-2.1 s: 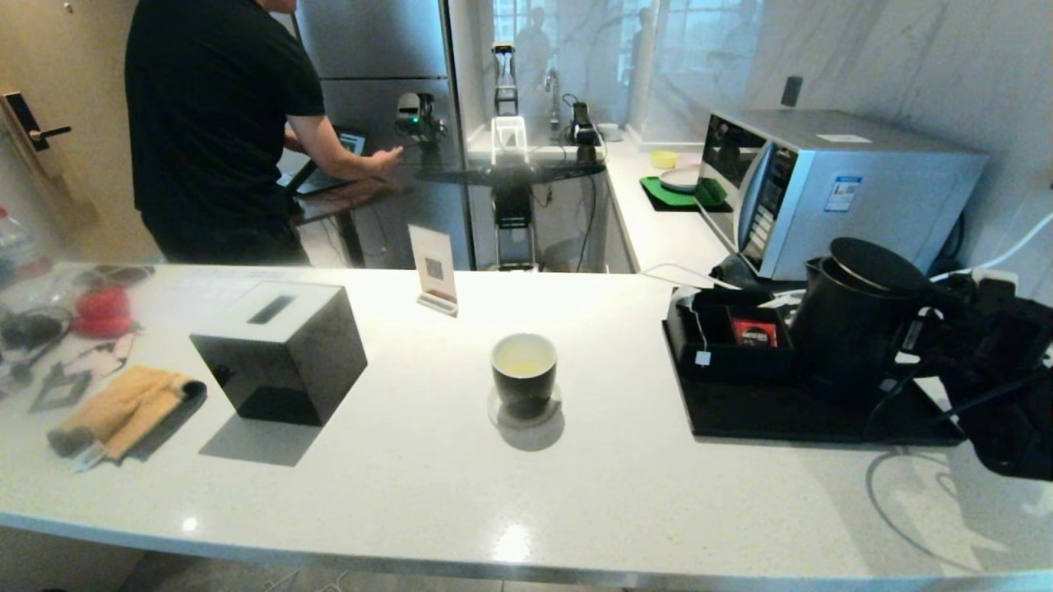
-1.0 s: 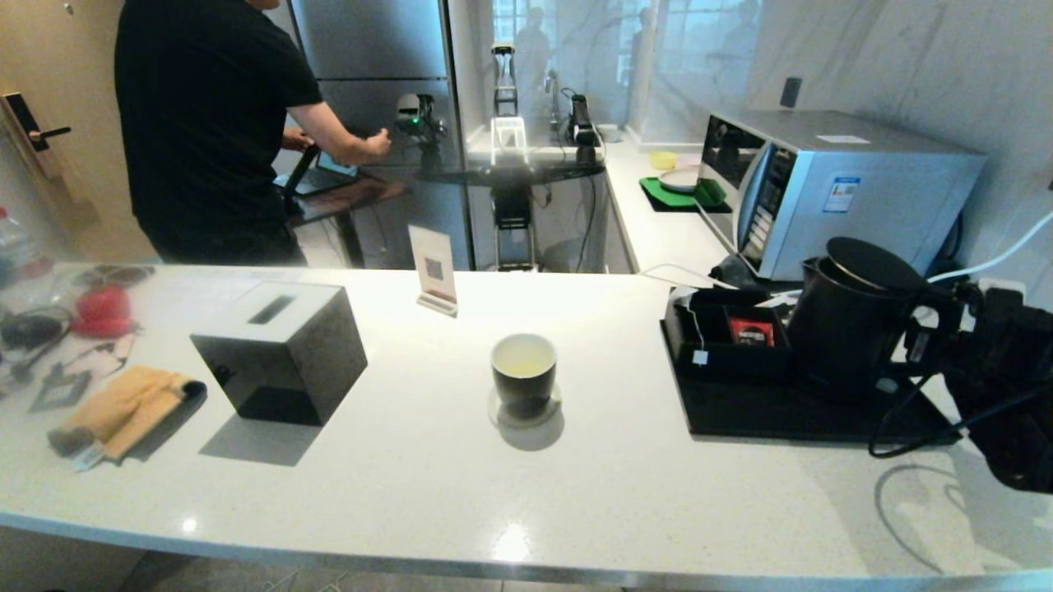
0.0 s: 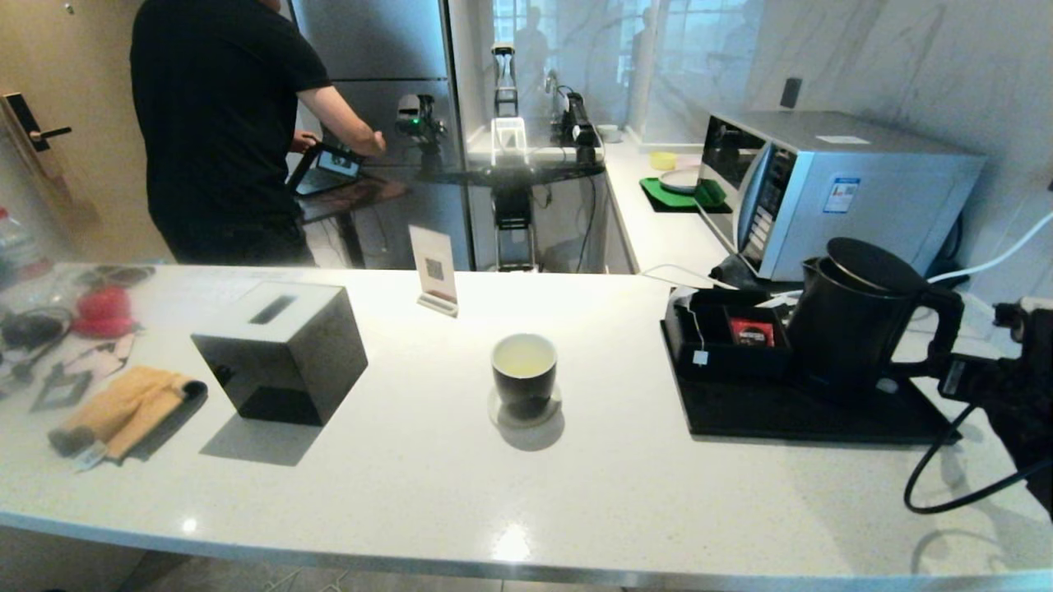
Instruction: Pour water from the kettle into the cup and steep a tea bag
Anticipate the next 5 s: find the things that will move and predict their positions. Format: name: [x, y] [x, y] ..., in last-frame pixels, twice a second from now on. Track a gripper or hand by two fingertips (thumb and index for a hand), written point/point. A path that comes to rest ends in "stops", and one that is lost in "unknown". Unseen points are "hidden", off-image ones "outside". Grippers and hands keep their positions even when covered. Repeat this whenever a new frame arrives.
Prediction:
robot's right gripper: [933, 346]/[1036, 364] [960, 348]/[1037, 361] [1002, 291]/[1004, 291] [977, 186]/[980, 186] [914, 180]/[916, 180] [858, 227]/[860, 226] [843, 244]/[845, 244] [837, 253]/[839, 253] [841, 246]/[843, 246] [856, 227]/[858, 227] [860, 223]/[861, 222]

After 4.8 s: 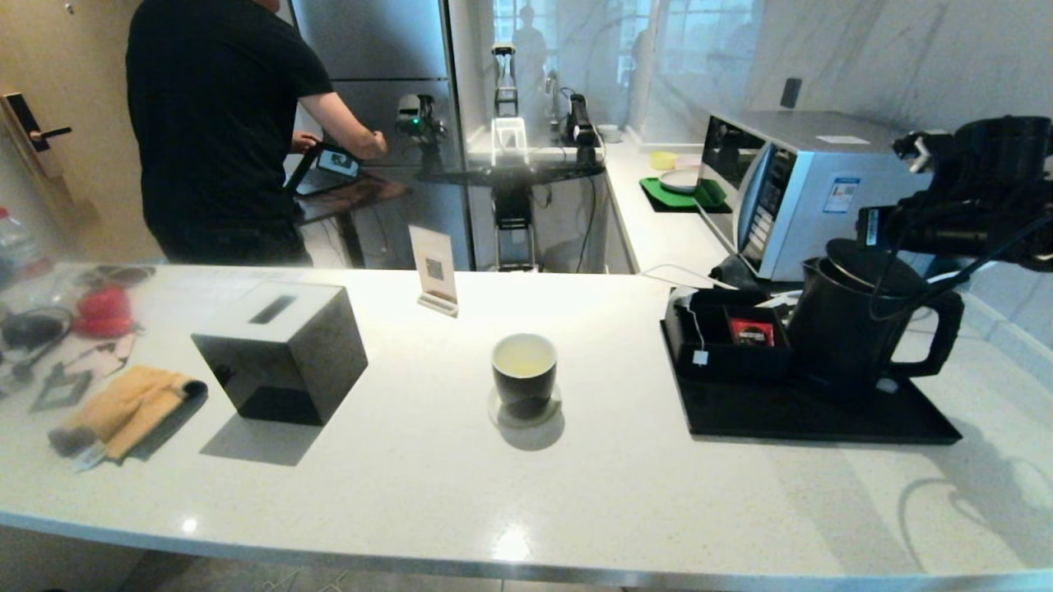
robot's right gripper: [860, 224]/[861, 224] [864, 227]/[866, 227] [852, 244]/[854, 244] [839, 263]/[841, 263] [837, 265]/[839, 265] [848, 251]/[849, 251] [865, 231]/[866, 231] [850, 227]/[852, 227] [785, 215]/[787, 215] [732, 254]/[734, 253] [702, 269]/[703, 269]

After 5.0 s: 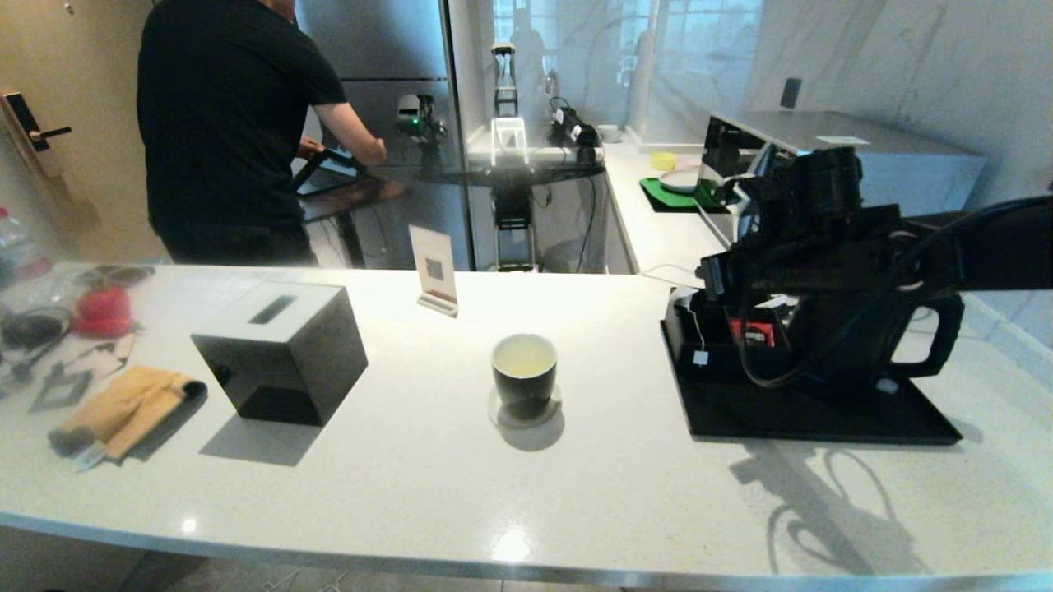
robot's right gripper: [702, 269]/[703, 269] [703, 273]/[704, 273] [697, 288]/[700, 288] [680, 291]/[719, 286] [673, 287]/[726, 282] [667, 287]/[726, 282] [665, 292]/[725, 288] stops

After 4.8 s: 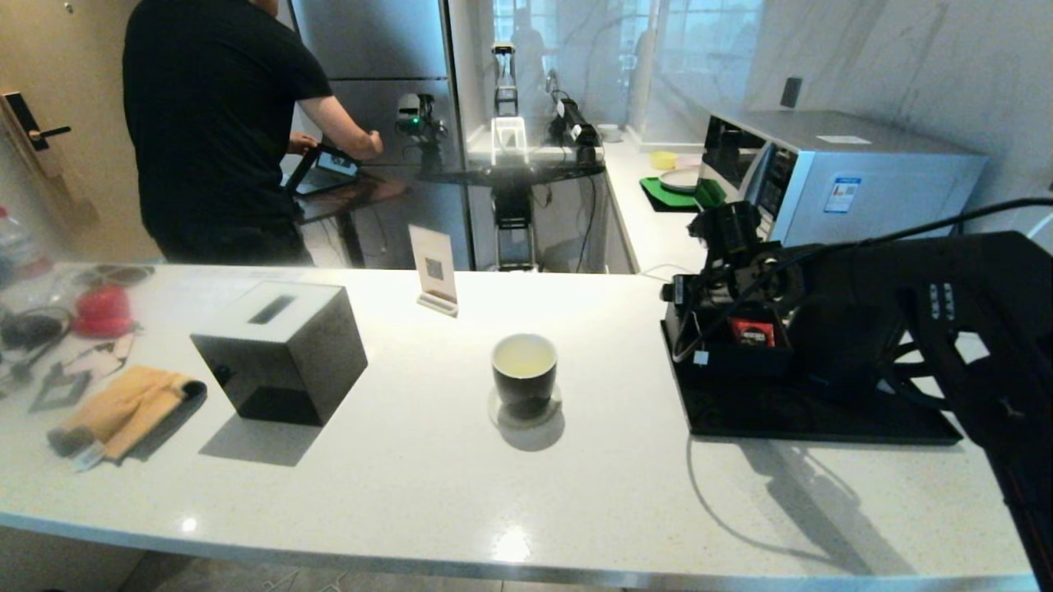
white tea bag with string and tag: [686, 306] [686, 306] [687, 304] [688, 301] [689, 288] [691, 267] [698, 245] [688, 216] [645, 201] [629, 194] [613, 191]
robot's right gripper: [664, 292]/[725, 291] [676, 293]/[711, 293] [692, 293]/[694, 293] [694, 284]/[696, 284] [697, 268]/[699, 268] [700, 249]/[702, 249] [710, 220]/[712, 220] [699, 188]/[701, 189] [649, 165]/[651, 166] [632, 151]/[635, 151] [608, 150]/[610, 150]

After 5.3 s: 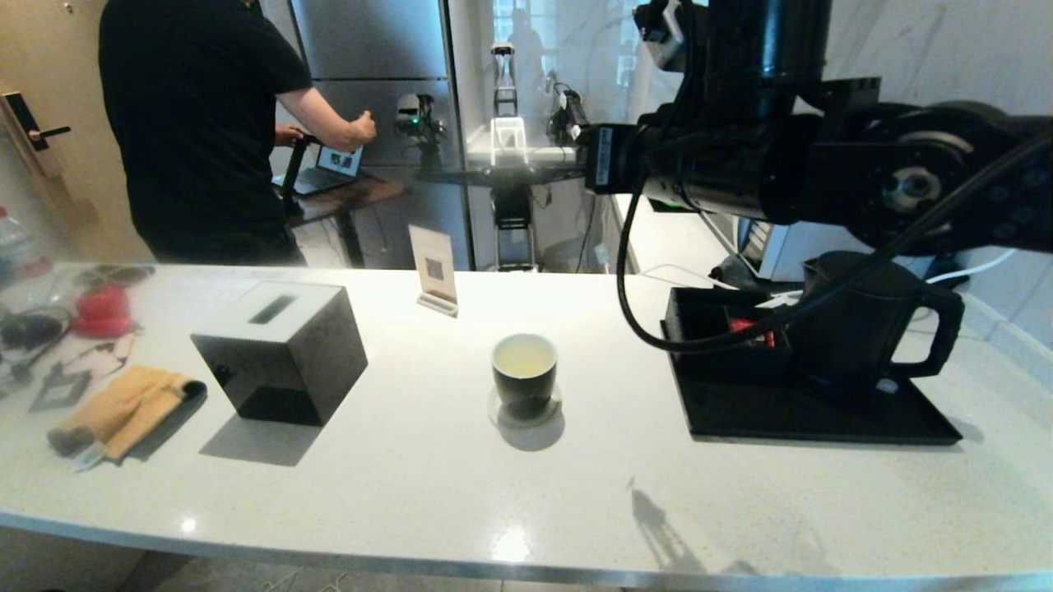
white tea bag with string and tag: [604, 191] [607, 191] [605, 187] [607, 175] [608, 166] [609, 163] [609, 164] [600, 167] [588, 171] [579, 179] [576, 191]
hand on the right: [367, 112]/[373, 122] [357, 103]/[365, 113] [355, 102]/[364, 112] [366, 112]/[371, 122] [372, 119]/[376, 129] [373, 121]/[377, 131] [374, 126]/[379, 134] [375, 132]/[380, 138] [378, 133]/[380, 142] [376, 128]/[379, 139] [372, 125]/[378, 137]
robot's left gripper: outside outside outside [89, 464]/[91, 465] [286, 281]/[288, 282] [448, 255]/[451, 256] [498, 252]/[541, 270] [531, 246]/[589, 270] [543, 241]/[607, 267] [547, 247]/[612, 275] [554, 244]/[623, 273]
robot's right gripper: [601, 150]/[603, 150] [601, 150]/[603, 150] [600, 148]/[602, 148] [601, 139]/[603, 139] [603, 122]/[605, 122] [603, 116]/[605, 117] [604, 119]/[606, 119] [597, 121]/[599, 121] [584, 127]/[587, 128] [568, 129]/[571, 129] [565, 136]/[567, 136]

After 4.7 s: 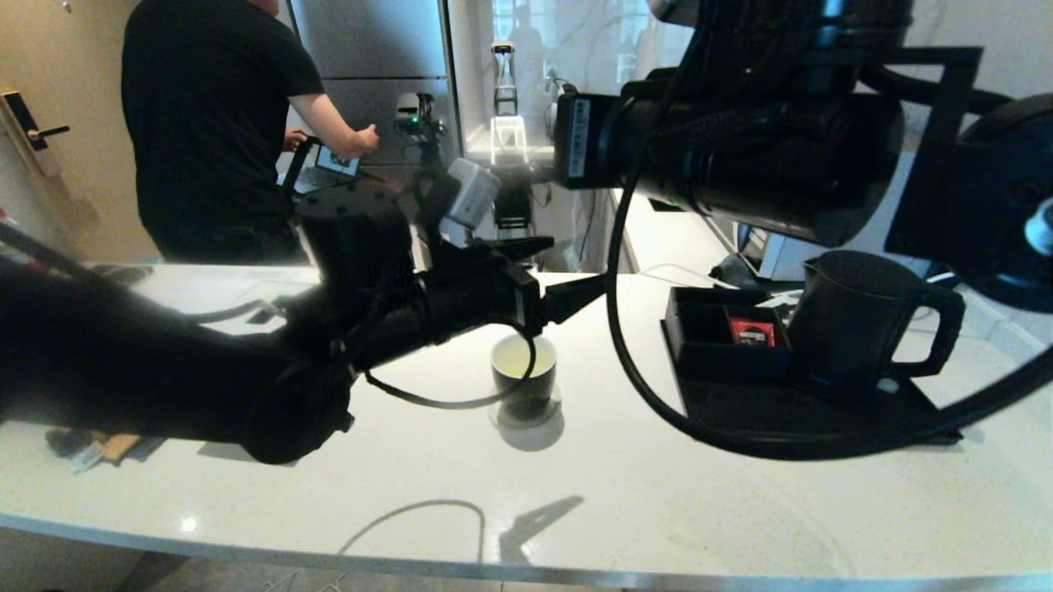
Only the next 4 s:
white tea bag with string and tag: [576, 183] [576, 195] [575, 197] [575, 199] [574, 201] [573, 202] [573, 201] [579, 189] [594, 224]
hand on the right: [373, 125]/[378, 137] [372, 125]/[378, 137] [375, 130]/[381, 141] [379, 136]/[383, 147] [382, 142]/[385, 151] stops
robot's left gripper: [550, 244]/[617, 273] [555, 245]/[625, 275] [562, 250]/[632, 281] [561, 251]/[632, 283] [572, 250]/[615, 268] [589, 257]/[591, 258] [583, 254]/[585, 255] [575, 251]/[577, 252] [575, 259]/[576, 259]
robot's right gripper: [565, 128]/[568, 128] [566, 140]/[568, 140] [567, 143]/[570, 143] [566, 143]/[569, 143] [563, 146]/[566, 146] [561, 148]/[564, 148] [562, 154]/[564, 153] [583, 200]/[586, 200] [598, 238]/[600, 237]

